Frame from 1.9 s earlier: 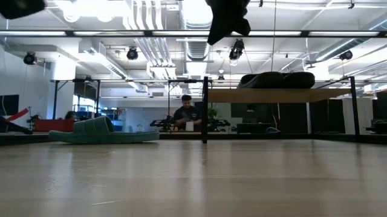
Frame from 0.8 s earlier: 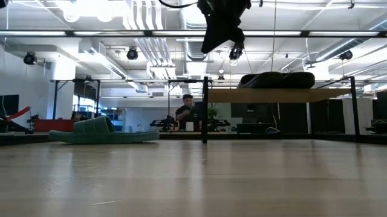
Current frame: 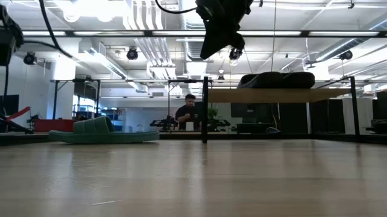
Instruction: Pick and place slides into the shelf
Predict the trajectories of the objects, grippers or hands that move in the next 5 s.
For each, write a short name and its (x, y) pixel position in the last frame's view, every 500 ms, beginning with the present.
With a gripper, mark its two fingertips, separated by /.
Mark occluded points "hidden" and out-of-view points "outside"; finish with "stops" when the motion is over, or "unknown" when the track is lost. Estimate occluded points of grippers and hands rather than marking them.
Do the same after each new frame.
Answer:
green slide sandal: hidden hidden hidden hidden hidden hidden (212, 91) (258, 127) (269, 135) (271, 135) (273, 135)
robot's left gripper: outside outside outside outside outside (111, 15)/(111, 15) (188, 38)/(188, 38) (236, 89)/(237, 87) (230, 82)/(237, 68) (192, 92)/(193, 82) (212, 118)/(212, 117)
robot's right gripper: (203, 58)/(203, 58) (203, 58)/(203, 58) (201, 56)/(201, 57) (201, 56)/(201, 56) (200, 47)/(201, 47) (212, 9)/(213, 10) (232, 9)/(232, 9) (244, 12)/(245, 12) (244, 12)/(245, 12) (245, 14)/(246, 15) (246, 16)/(247, 16)

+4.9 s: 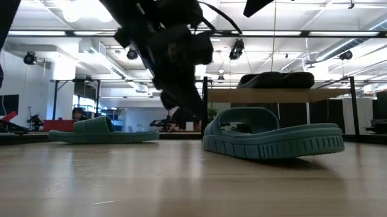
green slide sandal: (271, 135) (282, 135) (290, 135) (290, 135) (290, 135) (286, 135) (269, 134) stops
robot's left gripper: (206, 113)/(206, 113) (233, 116)/(233, 115) (195, 102)/(195, 101) (147, 50)/(147, 49) (120, 72)/(120, 71) (121, 75)/(121, 75) (121, 76)/(121, 75) (120, 76)/(120, 75) (116, 81)/(117, 81) (115, 69)/(116, 69) (101, 90)/(109, 86)
robot's right gripper: (246, 16)/(246, 17) (247, 16)/(247, 16) (265, 3)/(265, 4) (292, 33)/(292, 34) (360, 69)/(360, 69) (326, 124)/(326, 125) (248, 132)/(249, 133) (258, 131)/(258, 131) (249, 111)/(250, 111) (228, 85)/(228, 86) (206, 56)/(207, 56)

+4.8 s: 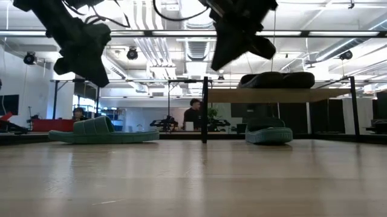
green slide sandal: (103, 132) (103, 132) (103, 132) (103, 132) (113, 133) (138, 132) (143, 132) (143, 132) (143, 132) (147, 131) (154, 116)
robot's left gripper: (106, 83)/(109, 81) (81, 99)/(94, 96) (72, 118)/(87, 114) (76, 127)/(91, 121) (89, 124)/(103, 118) (127, 117)/(127, 117) (142, 91)/(142, 91) (120, 99)/(119, 100) (126, 114)/(123, 122) (140, 125)/(139, 131) (153, 102)/(153, 102)
robot's right gripper: (215, 70)/(215, 70) (210, 51)/(215, 54) (209, 57)/(221, 63) (211, 59)/(222, 65) (213, 63)/(224, 68) (213, 64)/(224, 68) (215, 65)/(226, 69) (220, 67)/(231, 71) (225, 69)/(235, 72) (230, 71)/(240, 73) (231, 71)/(241, 73)

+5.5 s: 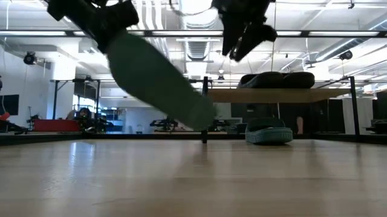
green slide sandal: (160, 82) (168, 34) (191, 44) (228, 75) (246, 97) (250, 125) (249, 130) (255, 135) (293, 136) (318, 136) (319, 136)
robot's left gripper: (146, 64)/(146, 64) (137, 17)/(137, 17) (158, 14)/(158, 14) (196, 54)/(196, 54) (218, 63)/(218, 63) (207, 106)/(204, 106) (154, 119)/(151, 113) (155, 129)/(150, 122) (195, 131)/(196, 126) (228, 130)/(233, 125) (186, 125)/(189, 121)
robot's right gripper: (225, 57)/(237, 61) (230, 6)/(241, 19) outside/(259, 6) outside/(262, 7) (245, 5)/(259, 18) (245, 5)/(259, 18) (251, 9)/(265, 21) (254, 19)/(268, 30) (256, 22)/(270, 33) (267, 23)/(280, 34) (313, 67)/(323, 75)

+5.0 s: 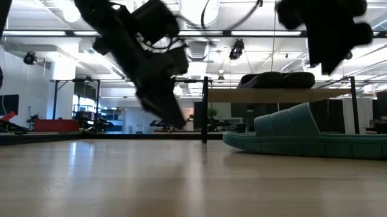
green slide sandal: (319, 136) (319, 136) (319, 136) (319, 136) (318, 136) (318, 137) (333, 136) (351, 134) (370, 132) (374, 132) (373, 132)
robot's left gripper: (186, 125)/(189, 121) (143, 145)/(146, 142) (139, 146)/(141, 143) (141, 146)/(143, 142) (164, 148)/(167, 141) stops
robot's right gripper: (313, 67)/(323, 75) (352, 116)/(352, 116) (350, 134)/(350, 134) (320, 130)/(320, 130) (280, 102)/(280, 102) (250, 117)/(251, 118) (280, 128)/(280, 128) (309, 128)/(310, 128) (338, 120)/(338, 120) (324, 95)/(325, 95) outside

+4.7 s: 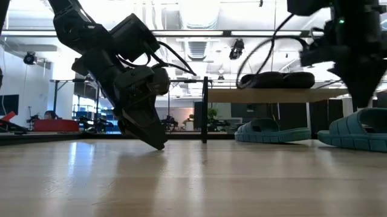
green slide sandal: (374, 132) (373, 131) (375, 131) (381, 133) (371, 133) (358, 131) (349, 132) stops
robot's right gripper: (360, 107)/(361, 107) outside outside outside outside outside (382, 134)/(382, 134) (336, 117)/(336, 117) (312, 121)/(312, 121) (296, 122)/(296, 122) (297, 129)/(297, 129)

